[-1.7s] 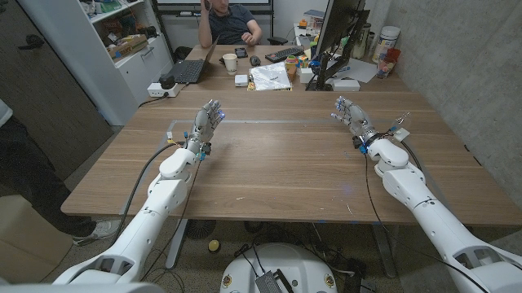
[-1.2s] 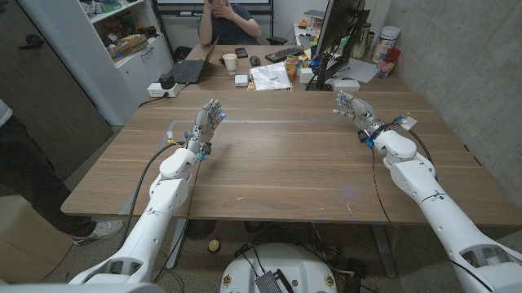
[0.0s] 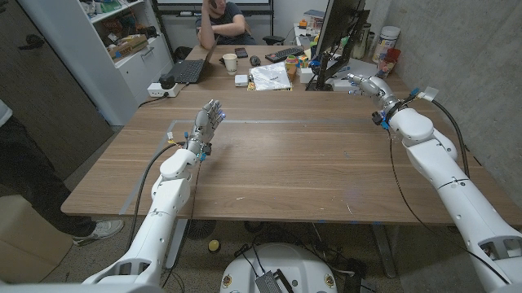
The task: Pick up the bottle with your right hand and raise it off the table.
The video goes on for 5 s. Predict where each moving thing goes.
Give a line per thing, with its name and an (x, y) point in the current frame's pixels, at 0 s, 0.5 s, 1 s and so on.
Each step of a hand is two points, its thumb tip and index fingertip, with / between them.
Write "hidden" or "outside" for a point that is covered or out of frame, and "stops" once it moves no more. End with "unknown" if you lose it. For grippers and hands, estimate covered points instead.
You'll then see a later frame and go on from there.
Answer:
right robot hand: (349, 92)/(347, 76) (359, 79)/(357, 70) (368, 67)/(369, 63) (377, 58)/(384, 55) (385, 52)/(392, 48) (392, 48)/(401, 42) (402, 44)/(414, 39) (412, 44)/(428, 37) (416, 48)/(436, 39) (417, 53)/(438, 42) (417, 57)/(440, 45)

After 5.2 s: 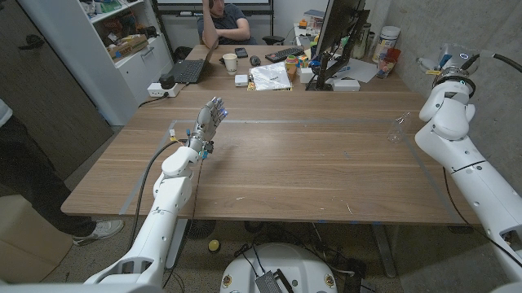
right robot hand: (418, 59)/(441, 46) (416, 67)/(440, 53) (415, 74)/(438, 60) (414, 80)/(437, 66) (413, 84)/(434, 70) (409, 87)/(430, 73) (405, 89)/(425, 76) (400, 94)/(418, 84) (396, 102)/(415, 90) (391, 107)/(412, 95) (387, 111)/(409, 100)
seated person's left hand (image right): (211, 32)/(205, 33) (212, 27)/(208, 25) (212, 22)/(211, 18) outside outside outside outside outside outside outside outside
standing person's gloved hand: outside outside outside outside outside outside outside (5, 2)/(16, 13) (10, 13)/(24, 22) (15, 22)/(29, 29) (18, 35)/(32, 35)

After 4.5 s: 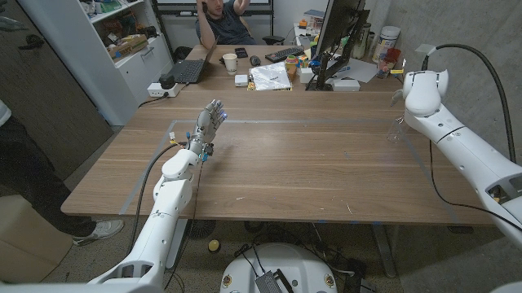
right robot hand: (391, 107)/(412, 95) (387, 111)/(409, 100) (386, 115)/(408, 105) (385, 120)/(407, 110) (385, 124)/(406, 114) (385, 127)/(406, 117) (385, 130)/(405, 120) (388, 129)/(405, 122) (391, 126)/(405, 122) (391, 124)/(405, 121) (391, 121)/(405, 119)
seated person's left hand (image right): outside outside outside outside outside outside outside (221, 8)/(220, 4) (214, 11)/(213, 7) (215, 11)/(214, 7) (229, 17)/(229, 18)
standing person's gloved hand: (15, 22)/(29, 29) (18, 35)/(32, 35) (20, 42)/(35, 39) (21, 46)/(38, 42) (29, 54)/(41, 47) (33, 57)/(44, 51) (33, 62)/(45, 54) (28, 67)/(44, 59) (23, 68)/(39, 63) (19, 66)/(32, 62) (15, 60)/(28, 57)

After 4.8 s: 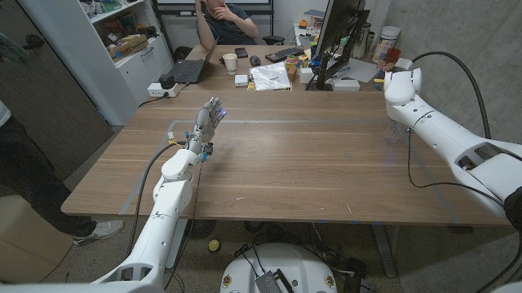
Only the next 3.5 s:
clear plastic bottle: (396, 127) (396, 123) (396, 117) (397, 109) (398, 103) (399, 96) (400, 89) (403, 80)
right robot hand: (391, 123)/(405, 120) (391, 119)/(405, 116) (392, 113)/(406, 111) (393, 106)/(407, 104) (394, 99)/(408, 97) (395, 91)/(410, 90) (396, 83)/(411, 83) (398, 74)/(413, 75)
seated person's left hand (image right): (216, 12)/(214, 8) (245, 26)/(247, 32) (257, 43)/(261, 47) (257, 43)/(261, 47) (259, 43)/(264, 47) stops
standing person's gloved hand: (16, 63)/(29, 59) (13, 55)/(26, 52) (9, 45)/(22, 43) (6, 37)/(17, 36) outside outside outside outside

